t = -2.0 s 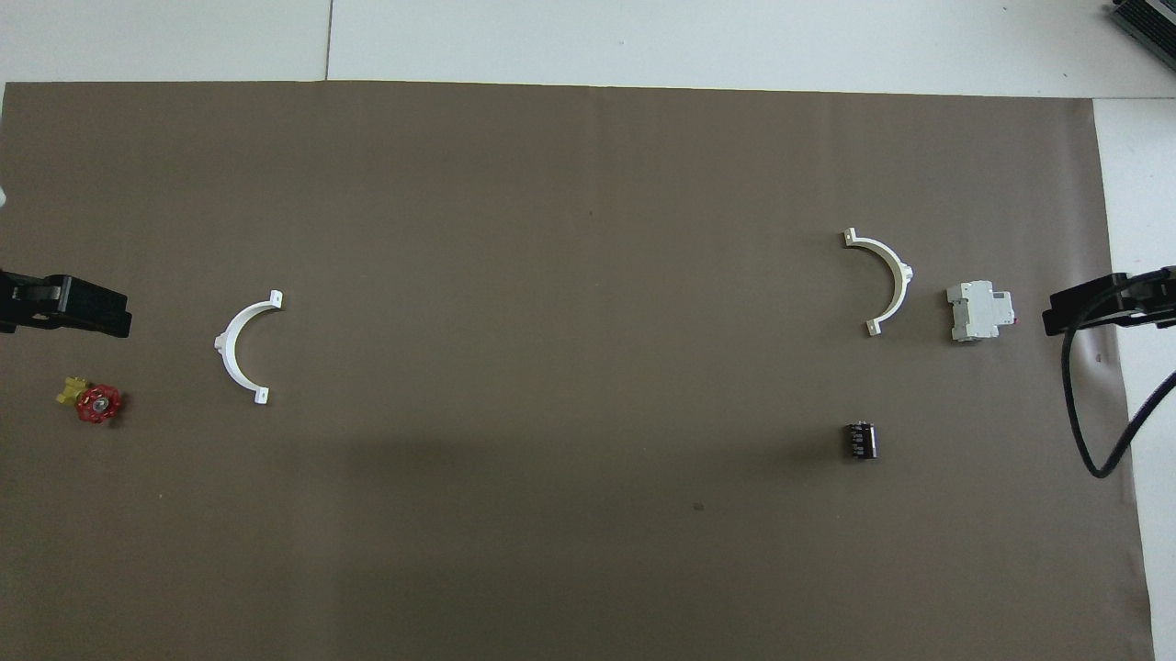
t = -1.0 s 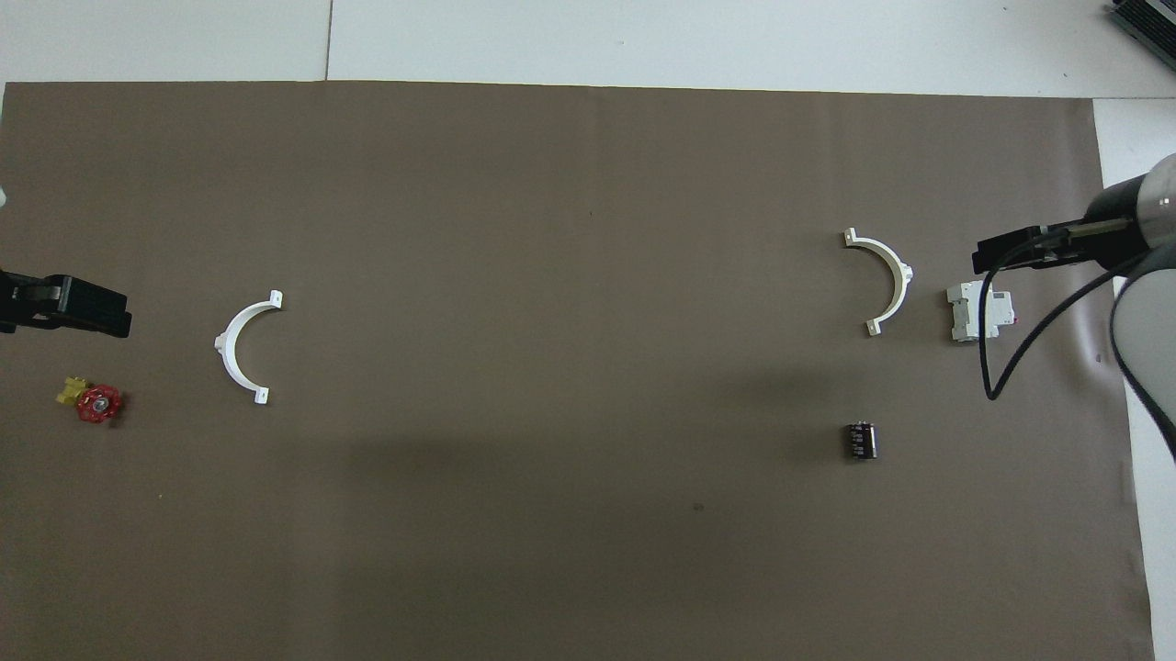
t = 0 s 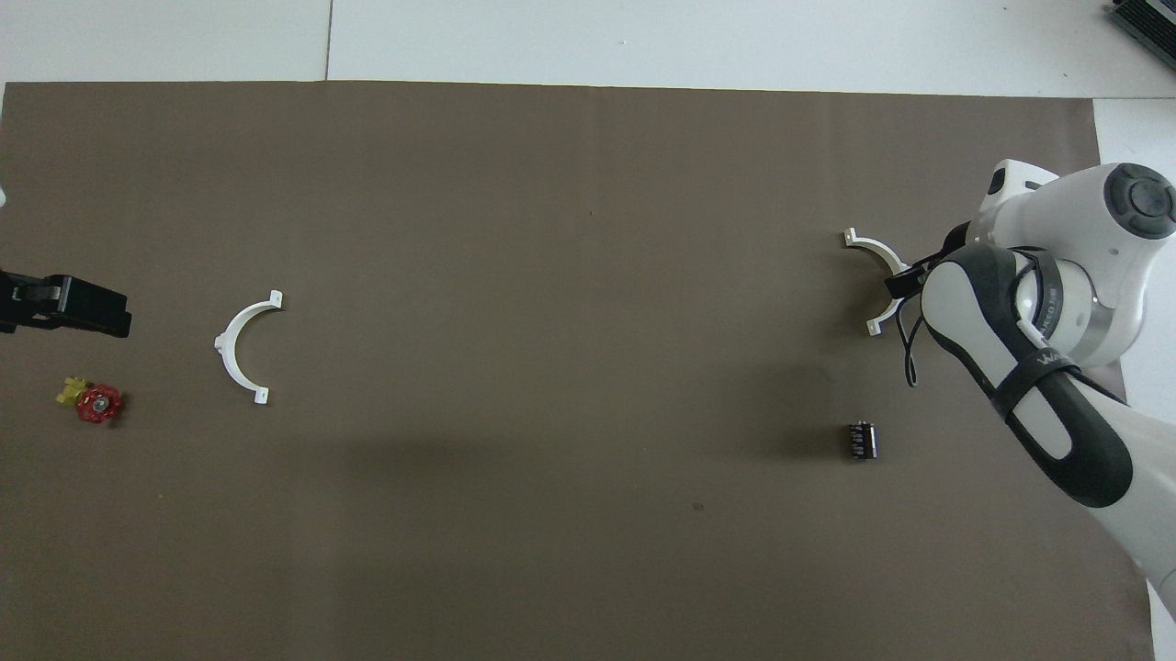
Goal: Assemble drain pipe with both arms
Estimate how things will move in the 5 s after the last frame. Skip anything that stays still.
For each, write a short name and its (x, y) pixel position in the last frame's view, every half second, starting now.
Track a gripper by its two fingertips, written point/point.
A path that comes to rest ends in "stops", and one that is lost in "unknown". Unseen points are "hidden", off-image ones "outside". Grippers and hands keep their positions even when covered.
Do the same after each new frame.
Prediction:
white half-ring pipe clamp: (880, 281) (880, 281) (876, 276) (830, 252) (686, 283) (574, 326) (551, 341) (570, 334) stops
robot's right gripper: (942, 253)/(890, 282) (923, 259)/(880, 281) (906, 259)/(894, 265) (858, 234)/(843, 238) (676, 288)/(661, 289) (580, 329)/(565, 330) (567, 335)/(553, 336) (596, 327)/(582, 328) (599, 331)/(585, 333) (612, 322)/(565, 327) (748, 245)/(673, 243)

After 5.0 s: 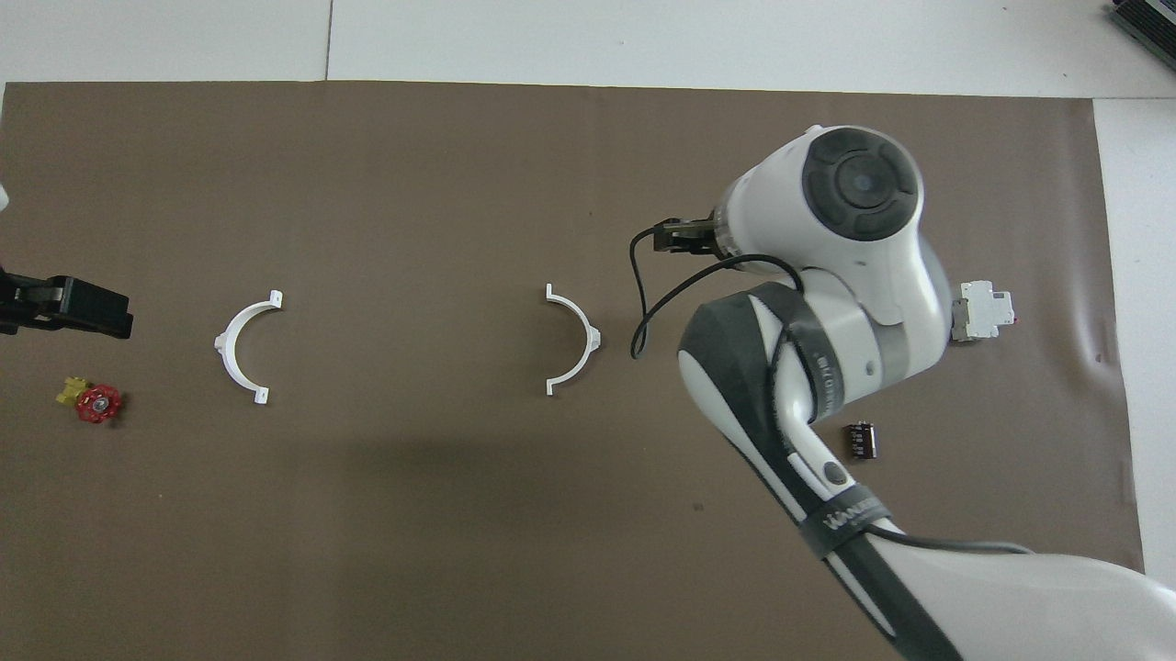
white half-ring pipe clamp: (248, 347) (248, 347) (248, 347) (248, 347) (248, 347) (248, 347) (248, 347) (248, 347) (248, 347) (264, 342) (347, 321)
robot's left gripper: (113, 323)/(4, 320) (153, 322)/(54, 319) (172, 336)/(80, 339) (194, 332)/(113, 352) (222, 329)/(152, 356) (238, 344)/(179, 380) (253, 339)/(199, 377) (258, 342)/(204, 378) (256, 345)/(210, 375) (247, 356)/(242, 358) (327, 332)/(323, 335)
robot's right gripper: (748, 245)/(673, 243) (941, 241)/(856, 239) (1101, 293)/(1008, 291) (1139, 299)/(1038, 304) (1128, 312)/(1031, 315) stops

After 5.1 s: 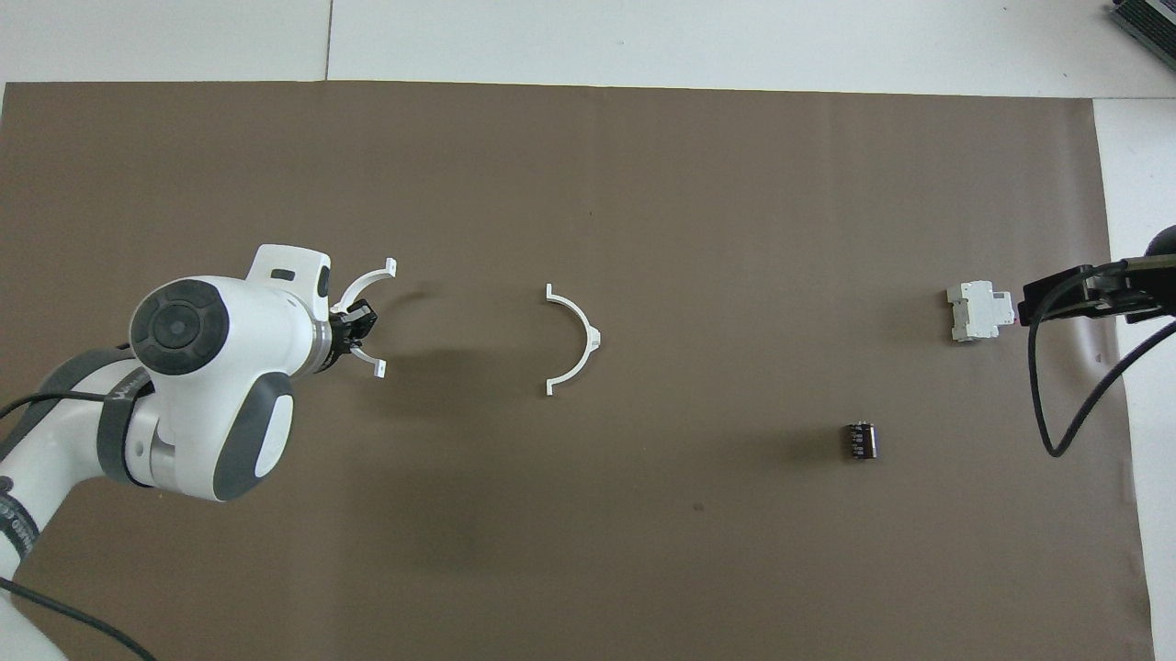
white half-ring pipe clamp: (360, 318) (469, 334) (485, 325) (502, 340) (505, 339) (505, 338) (510, 340) stops
robot's left gripper: (348, 335)/(344, 338) (469, 352)/(466, 355) (484, 345)/(480, 348) (498, 359)/(494, 362) (502, 359)/(498, 362) (502, 356)/(499, 360) (512, 361)/(508, 364) (513, 360)/(510, 363) (514, 355)/(511, 358) (515, 354)/(510, 358) (528, 341)/(493, 372)

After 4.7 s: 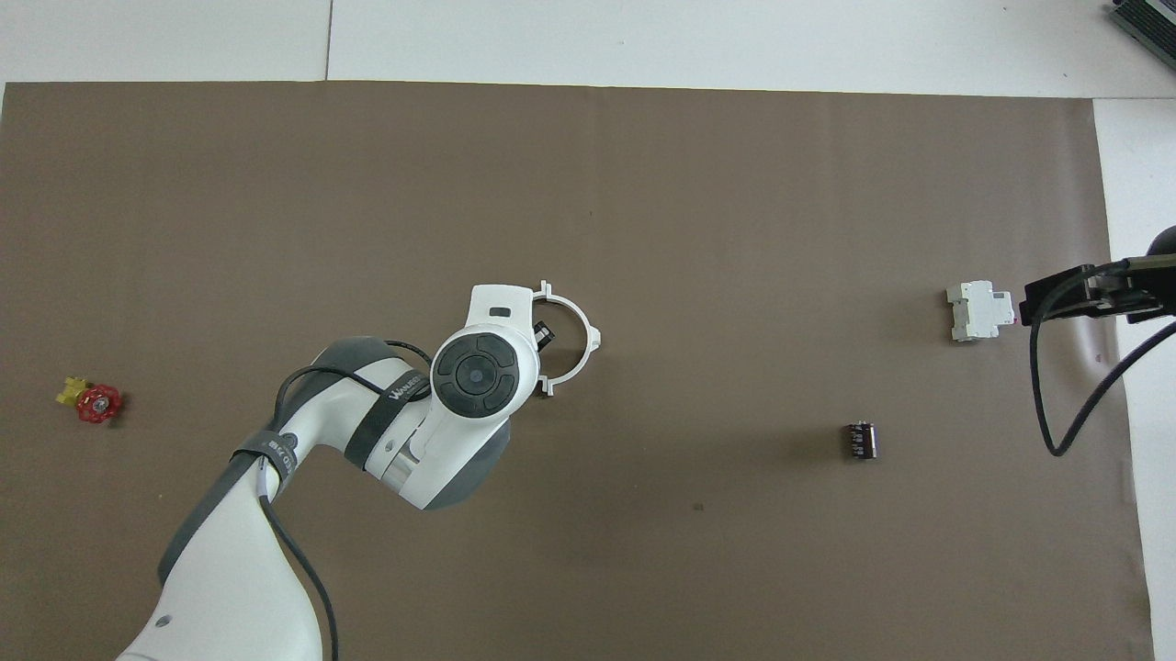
robot's left gripper: (519, 350)/(504, 363) (533, 335)/(486, 377) (518, 319)/(469, 361) (431, 282)/(367, 326) (207, 298)/(110, 323) (114, 333)/(14, 338) (94, 329)/outside (75, 330)/outside (80, 331)/outside (147, 312)/(47, 303) (118, 264)/(14, 257)

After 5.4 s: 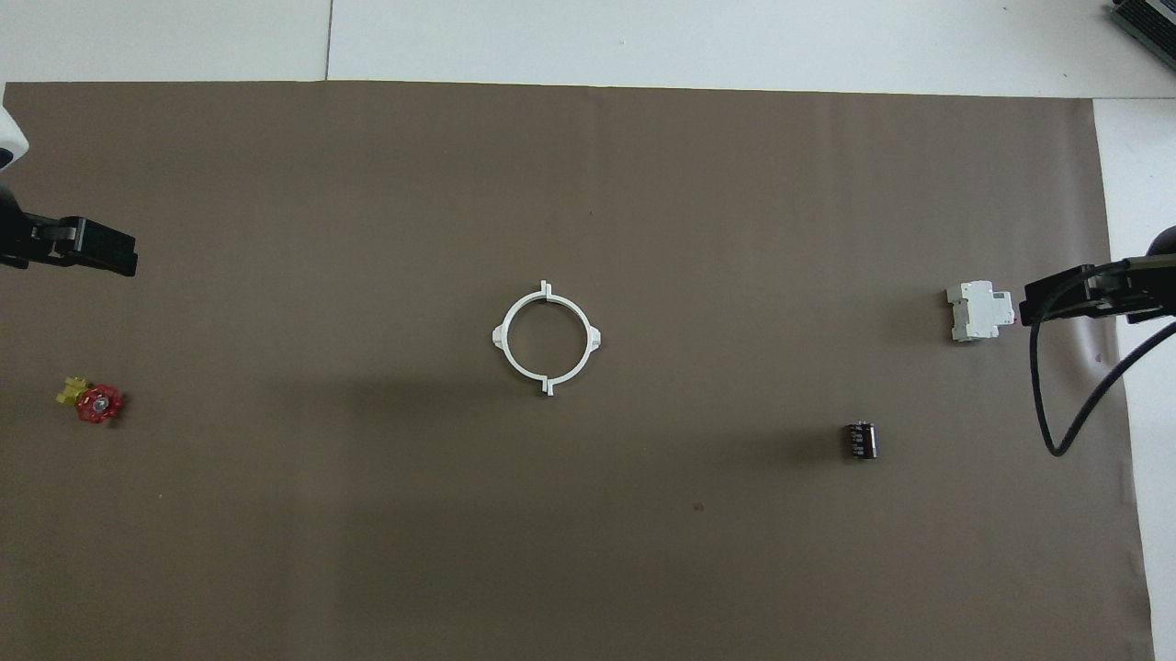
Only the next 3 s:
robot's left gripper: (130, 268)/(30, 262) (139, 268)/(42, 269) (181, 268)/(85, 268) stops

